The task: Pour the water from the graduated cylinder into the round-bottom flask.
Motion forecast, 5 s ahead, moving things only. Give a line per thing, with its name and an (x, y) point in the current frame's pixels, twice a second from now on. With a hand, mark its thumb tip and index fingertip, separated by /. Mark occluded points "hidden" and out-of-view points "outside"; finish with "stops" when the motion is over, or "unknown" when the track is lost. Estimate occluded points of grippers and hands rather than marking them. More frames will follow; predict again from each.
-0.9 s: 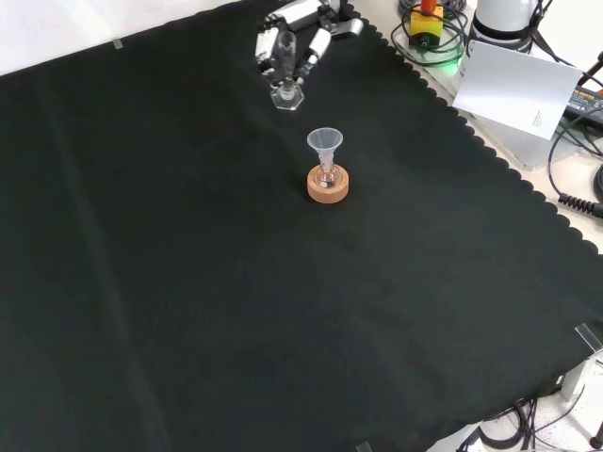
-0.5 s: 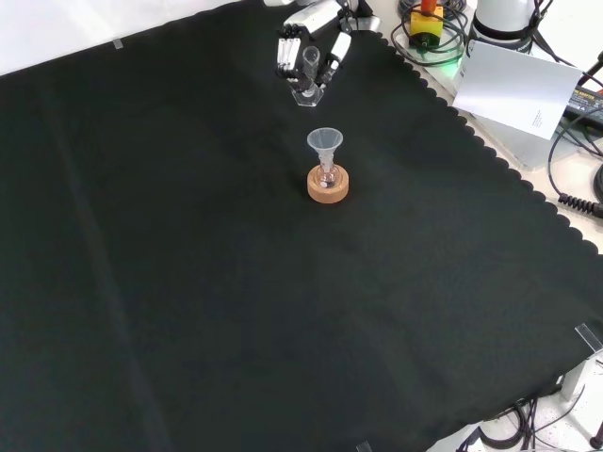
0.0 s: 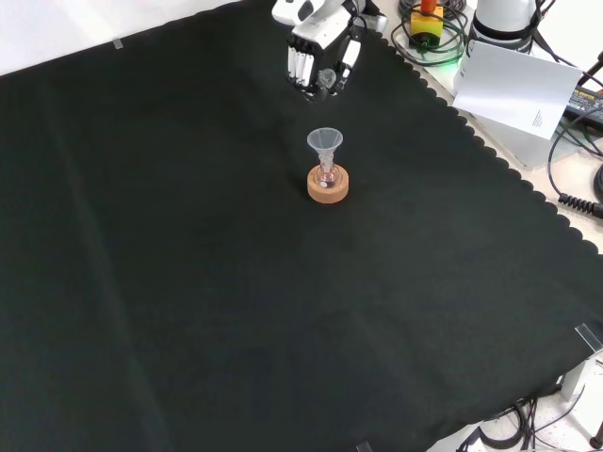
clear graduated cylinder: (321, 82) (326, 89) (325, 91) (323, 90) (319, 88) (319, 90) stops
white five-fingered robot hand: (334, 90)/(312, 93) (339, 93)/(318, 102) (338, 95)/(318, 107) (335, 95)/(316, 108) (332, 92)/(312, 105) stops

